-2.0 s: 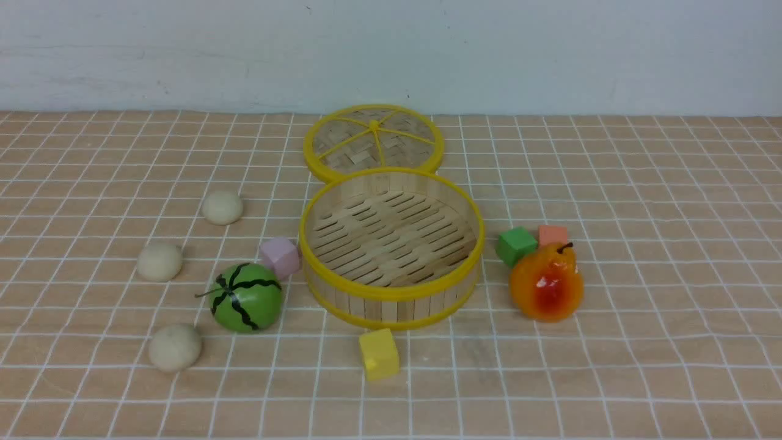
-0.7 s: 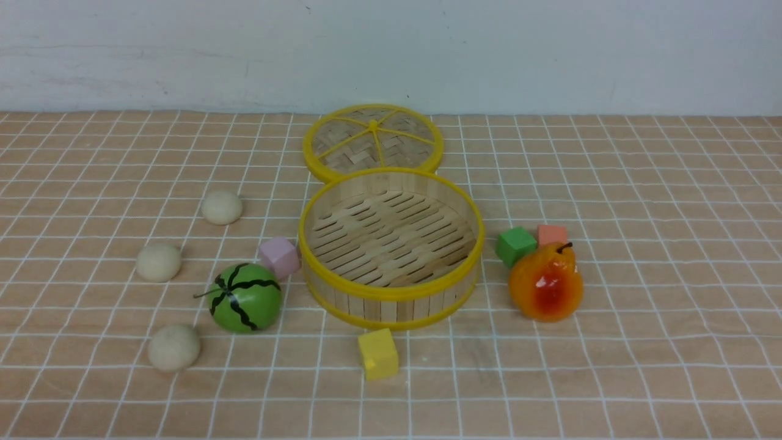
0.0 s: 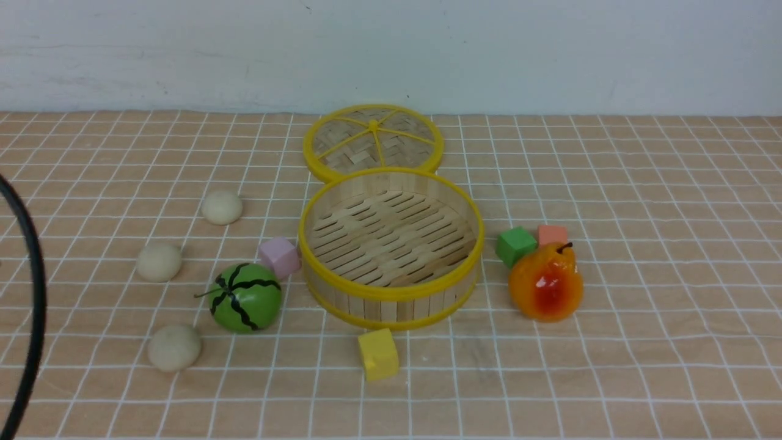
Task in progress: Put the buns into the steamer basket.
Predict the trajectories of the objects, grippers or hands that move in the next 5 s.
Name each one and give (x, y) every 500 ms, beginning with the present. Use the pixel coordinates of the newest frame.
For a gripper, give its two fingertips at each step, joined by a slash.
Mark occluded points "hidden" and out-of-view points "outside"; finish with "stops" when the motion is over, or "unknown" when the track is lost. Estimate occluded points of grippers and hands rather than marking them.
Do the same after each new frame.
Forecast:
white bun: (175, 347) (175, 347) (175, 347) (175, 349) (226, 309) (297, 253) (359, 210) (362, 243) (368, 256) stops
robot's left gripper: outside (84, 289)/(102, 281) (156, 313)/(182, 304) (177, 326)/(197, 319) (170, 262)/(170, 262) (264, 111)/(265, 111) (371, 186)/(371, 186) (371, 235)/(383, 233) (330, 188)/(368, 181) (95, 140)/(137, 125) (130, 222)/(164, 207)

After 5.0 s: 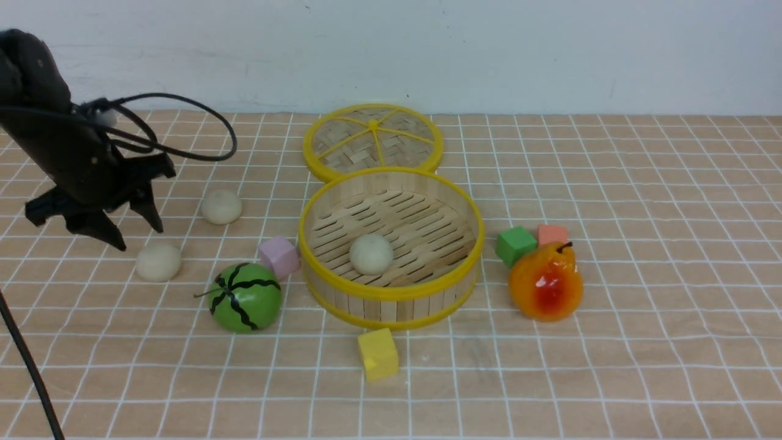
white bun: (159, 260) (158, 259) (156, 257) (207, 143) (415, 152) (430, 235) stops
white bun: (222, 207) (222, 207) (222, 207) (222, 207) (222, 207) (222, 207) (222, 207) (222, 207) (222, 204) (220, 200) (331, 189)
robot's left gripper: (134, 226)/(168, 211) (153, 243)/(176, 232) (161, 234)/(164, 232) (206, 113)/(208, 112) (424, 124)/(425, 124) (439, 213)/(446, 212) (398, 169)/(439, 166) (183, 154)/(221, 147) (217, 182)/(240, 176) (228, 186)/(228, 186) (348, 140)/(348, 140)

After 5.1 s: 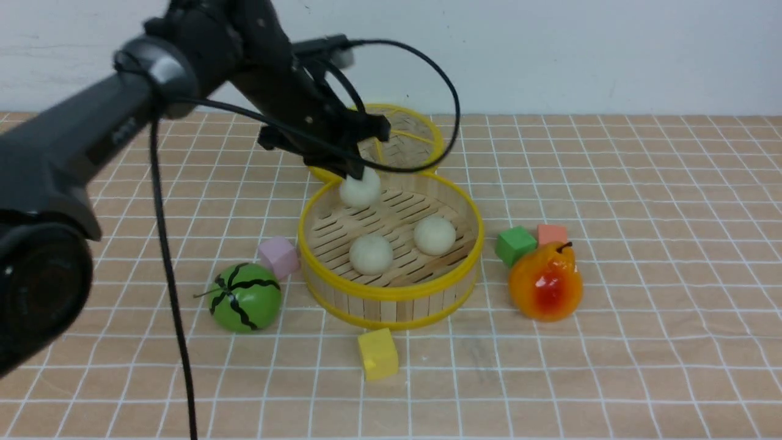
white bun: (359, 187) (364, 221) stops
robot's left gripper: (367, 156)/(368, 156) (369, 198)/(383, 196) (338, 155)/(377, 149) outside outside outside outside outside outside stops

